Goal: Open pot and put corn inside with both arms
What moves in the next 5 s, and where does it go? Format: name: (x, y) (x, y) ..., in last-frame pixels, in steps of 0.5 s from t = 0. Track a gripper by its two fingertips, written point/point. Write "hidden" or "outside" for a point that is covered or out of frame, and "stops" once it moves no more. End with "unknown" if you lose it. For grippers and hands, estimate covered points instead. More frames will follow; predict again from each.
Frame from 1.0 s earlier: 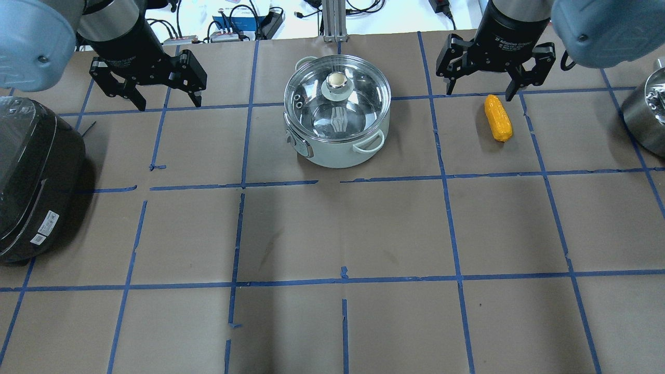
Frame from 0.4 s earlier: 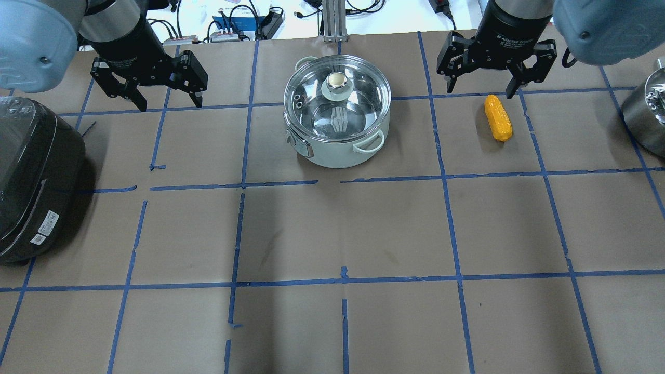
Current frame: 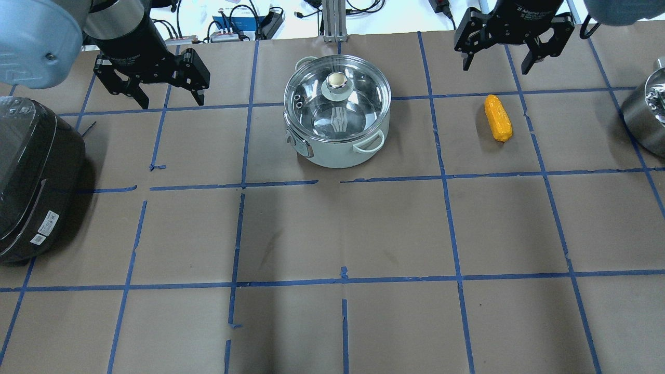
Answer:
glass pot lid: (337, 98) (337, 98) (337, 98) (337, 98) (337, 98) (340, 99) (296, 82) (232, 96) (175, 114) (186, 129) (198, 136)
yellow corn cob: (498, 117) (498, 117) (498, 117) (498, 117) (500, 109) (489, 92) (421, 68) (373, 81) (336, 99) (341, 112) (340, 110)
robot's left gripper: (152, 100)/(203, 97) (228, 77)/(274, 73) (290, 74)/(332, 68) (317, 82)/(356, 75) (326, 85)/(356, 79) (328, 85)/(349, 81) (278, 62)/(303, 60) (179, 71)/(202, 69) (161, 105)/(180, 102) (177, 119)/(194, 116) (184, 124)/(201, 121)
robot's right gripper: (476, 67)/(527, 70) (489, 92)/(529, 93) (480, 119)/(513, 118) (482, 126)/(506, 126) (487, 111)/(503, 110) (447, 84)/(464, 82) (395, 70)/(412, 68) (339, 82)/(355, 81) (331, 112)/(347, 109) (326, 110)/(359, 104) (350, 75)/(392, 69)

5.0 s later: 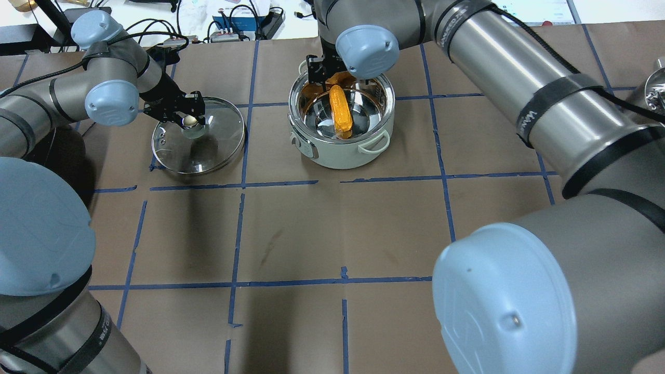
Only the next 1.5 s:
robot's left gripper: (184, 125)/(201, 122) (164, 113)/(199, 107) (129, 116)/(174, 112) (135, 115)/(185, 112)
robot's right gripper: (343, 77)/(385, 71) (425, 100)/(472, 99) (440, 122)/(494, 124) (441, 120)/(494, 122)

